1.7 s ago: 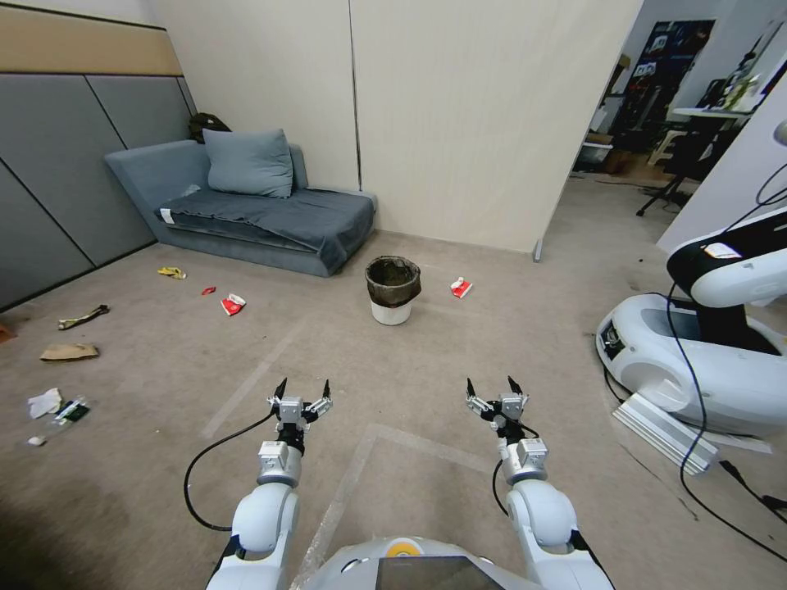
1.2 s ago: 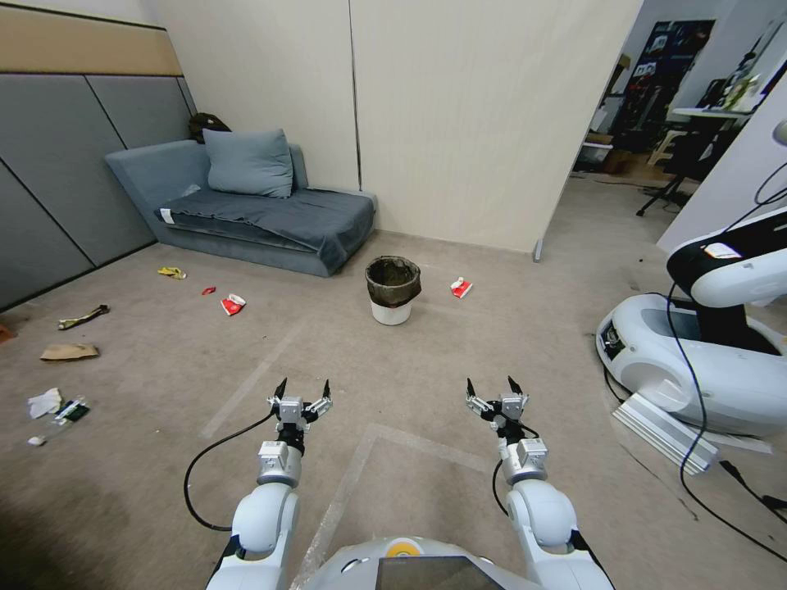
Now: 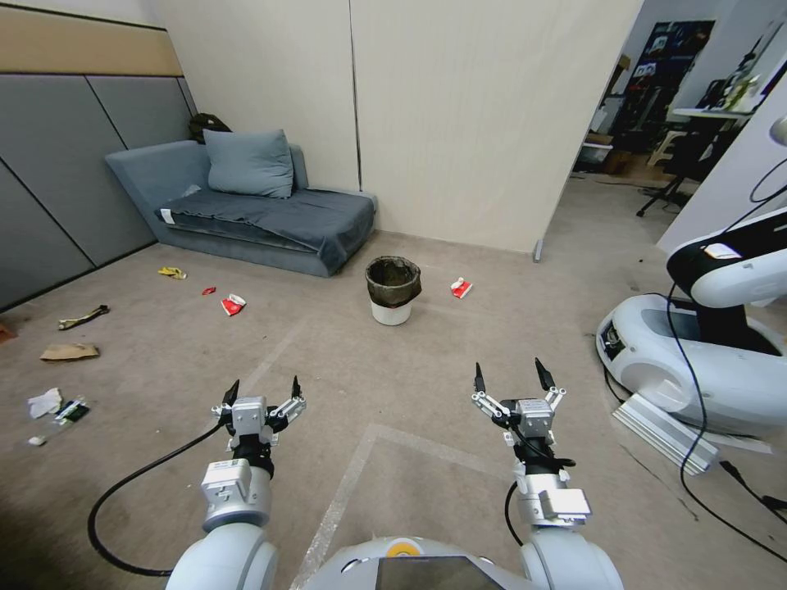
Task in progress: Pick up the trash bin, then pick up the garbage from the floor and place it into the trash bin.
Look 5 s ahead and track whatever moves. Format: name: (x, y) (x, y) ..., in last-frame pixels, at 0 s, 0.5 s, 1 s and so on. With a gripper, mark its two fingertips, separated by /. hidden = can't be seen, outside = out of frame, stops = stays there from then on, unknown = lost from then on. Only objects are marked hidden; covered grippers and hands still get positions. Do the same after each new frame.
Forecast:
white trash bin with black liner: (393, 290) (393, 292) (394, 301) (395, 314) (396, 329) (397, 345) (399, 366) (400, 389) (402, 414) (402, 423) (402, 423)
crushed red and white paper cup: (461, 288) (462, 289) (465, 297) (469, 308) (474, 320) (480, 333) (486, 349) (492, 367) (499, 384) stops
robot's left gripper: (242, 384)/(298, 379) (241, 383)/(297, 378) (239, 382)/(296, 377) (240, 382)/(296, 377) (241, 382)/(297, 377) (241, 381)/(297, 377) (243, 382)/(299, 378) (246, 381)/(302, 378) (248, 381)/(304, 378) (258, 384)/(313, 382) (289, 389)/(340, 389)

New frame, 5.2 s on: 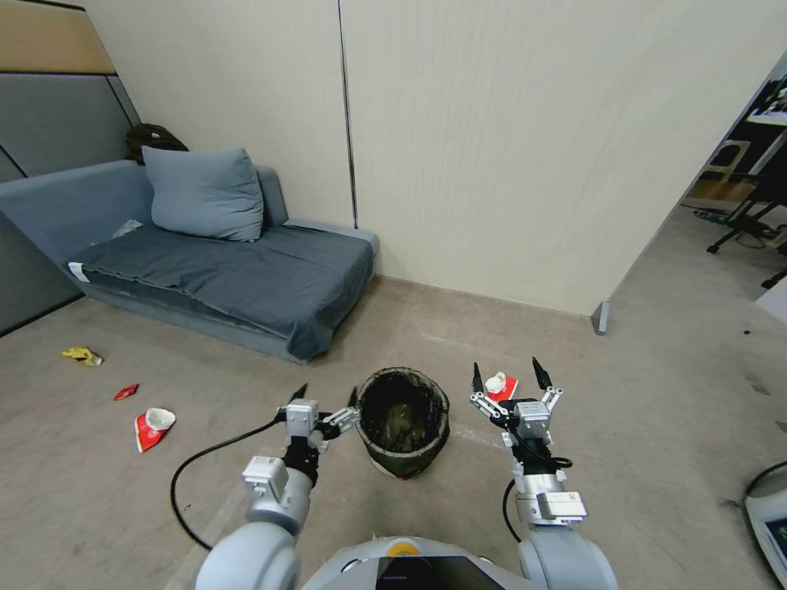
white trash bin with black liner: (402, 423) (402, 423) (402, 423) (402, 423) (402, 423) (402, 423) (402, 423) (406, 431) (410, 442) (399, 439) (379, 423)
robot's left gripper: (315, 386)/(362, 389) (332, 394)/(373, 396) (333, 402)/(370, 402) (333, 411)/(370, 411) (335, 416)/(369, 415) (340, 422)/(373, 421) (349, 426)/(380, 425) (363, 429)/(377, 429) (370, 431)/(370, 431) (358, 426)/(358, 426) (335, 408)/(335, 408)
robot's right gripper: (531, 360)/(474, 366) (530, 361)/(473, 366) (523, 360)/(468, 366) (518, 362)/(464, 368) (517, 362)/(463, 368) (516, 362)/(462, 369) (515, 363)/(461, 370) (514, 363)/(461, 370) (514, 364)/(460, 371) (514, 362)/(460, 371) (522, 360)/(466, 366)

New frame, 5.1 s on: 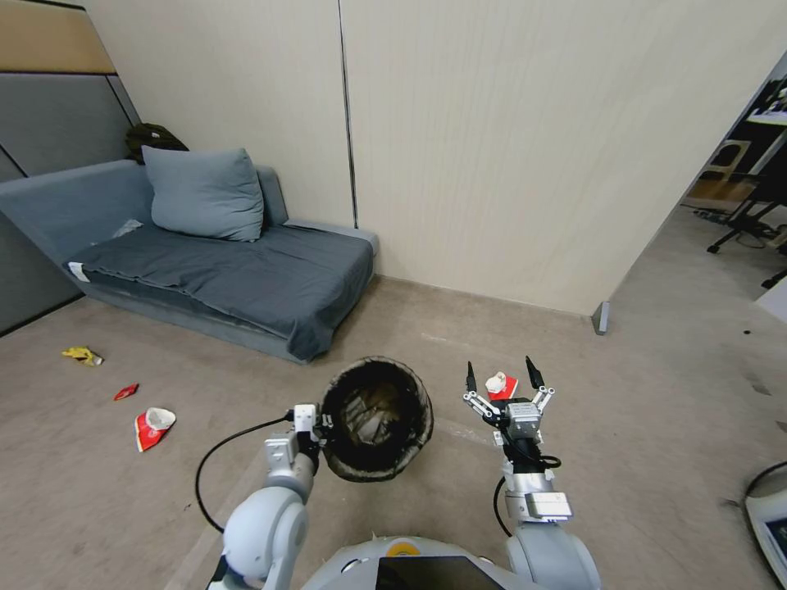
crushed red and white paper cup: (502, 388) (502, 388) (503, 392) (506, 400) (510, 411) stops
robot's right gripper: (524, 360)/(468, 365) (536, 359)/(478, 362) (541, 359)/(483, 362) (541, 360)/(483, 362) (538, 360)/(481, 363) (534, 355)/(476, 361) (550, 347)/(492, 349) (562, 362)/(510, 357) (550, 379)/(506, 372) (535, 397)/(496, 391) (529, 412)/(493, 406)

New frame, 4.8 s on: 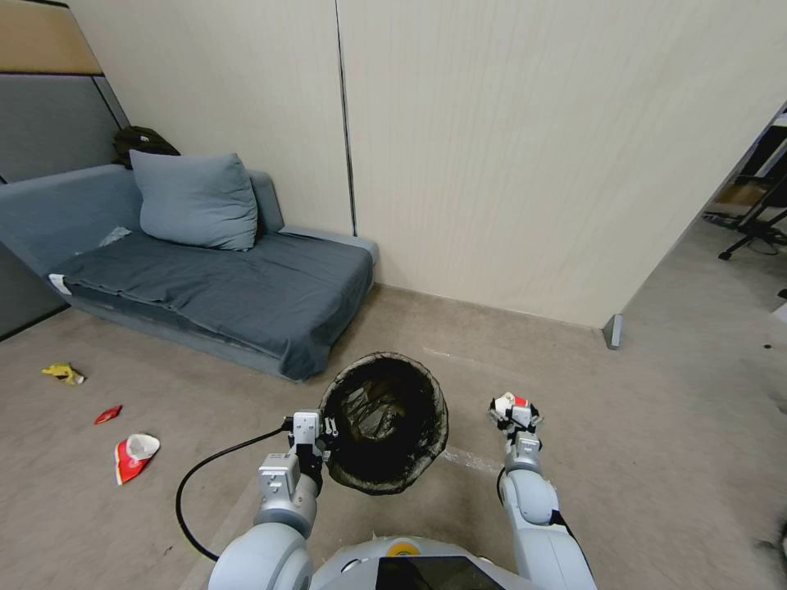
white trash bin with black liner: (384, 423) (384, 424) (384, 428) (385, 433) (386, 434) (387, 437) (387, 438) (385, 437) (386, 439) stops
crushed red and white paper cup: (510, 413) (510, 413) (510, 413) (510, 413) (512, 413) (514, 412) (516, 405) (507, 349) (464, 306) (408, 354) (392, 386)
robot's right gripper: (531, 405)/(493, 399) (530, 416)/(495, 410) (526, 408)/(493, 403) (525, 416)/(495, 411) (523, 421)/(502, 417) (512, 419)/(508, 418) (511, 417)/(511, 417) (505, 354)/(504, 354) (457, 325)/(456, 325) (408, 373)/(408, 374) (390, 414)/(390, 415)

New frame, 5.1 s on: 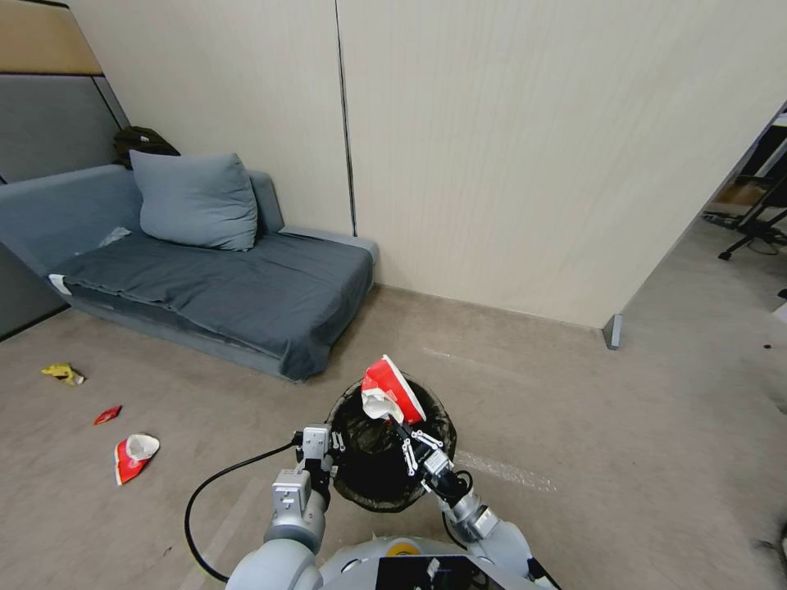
white trash bin with black liner: (391, 442) (390, 443) (388, 444) (387, 443) (382, 434) (379, 430) (374, 428) (370, 424) stops
crushed red and white paper cup: (391, 391) (387, 406) (382, 421) (379, 431) (380, 424) (375, 422) (370, 419) (367, 415) stops
robot's left gripper: (338, 416)/(338, 416) (338, 414)/(338, 414) (337, 412)/(337, 412) (336, 411)/(336, 411) (333, 411)/(333, 411) (328, 410)/(328, 410) (321, 408)/(321, 408) (317, 405)/(317, 405) stops
robot's right gripper: (390, 417)/(390, 417) (388, 426)/(385, 429) (397, 431)/(375, 455) (405, 426)/(370, 464) (414, 400)/(373, 438) (493, 344)/(434, 363) (525, 367)/(468, 372) (525, 379)/(469, 382) (532, 376)/(476, 376) (528, 371)/(472, 373) (528, 367)/(472, 369)

